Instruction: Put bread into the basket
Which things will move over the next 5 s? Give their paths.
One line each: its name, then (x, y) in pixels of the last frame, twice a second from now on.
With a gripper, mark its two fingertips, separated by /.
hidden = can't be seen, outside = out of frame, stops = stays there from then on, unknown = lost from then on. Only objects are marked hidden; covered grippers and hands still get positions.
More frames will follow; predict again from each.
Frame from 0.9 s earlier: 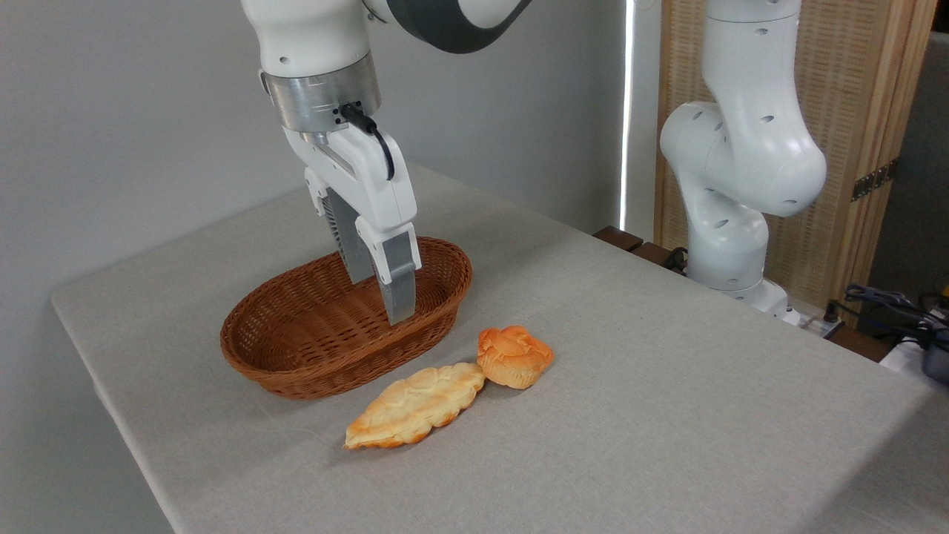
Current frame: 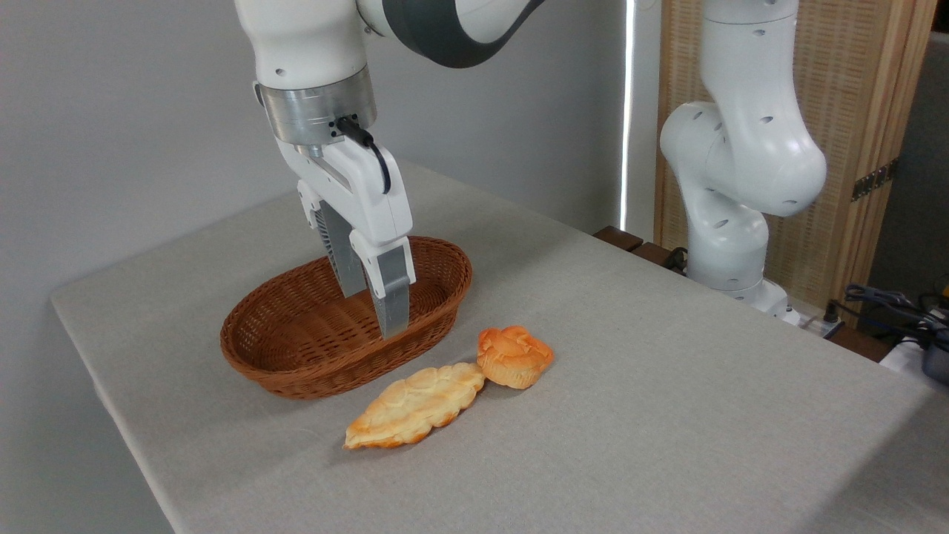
round orange bread roll: (515, 357) (515, 357) (515, 357) (515, 357) (515, 357) (516, 359) (518, 362) (512, 353) (446, 303) (393, 271) (371, 323)
robot gripper: (394, 332)/(354, 292) (442, 339)/(399, 301) (489, 346)/(443, 309) (520, 358)/(474, 323) (528, 376)/(486, 343) (523, 376)/(490, 350) (516, 372)/(493, 354) (504, 359)/(488, 344) (443, 306)/(426, 289) (385, 273)/(374, 258) (366, 295)/(340, 271)

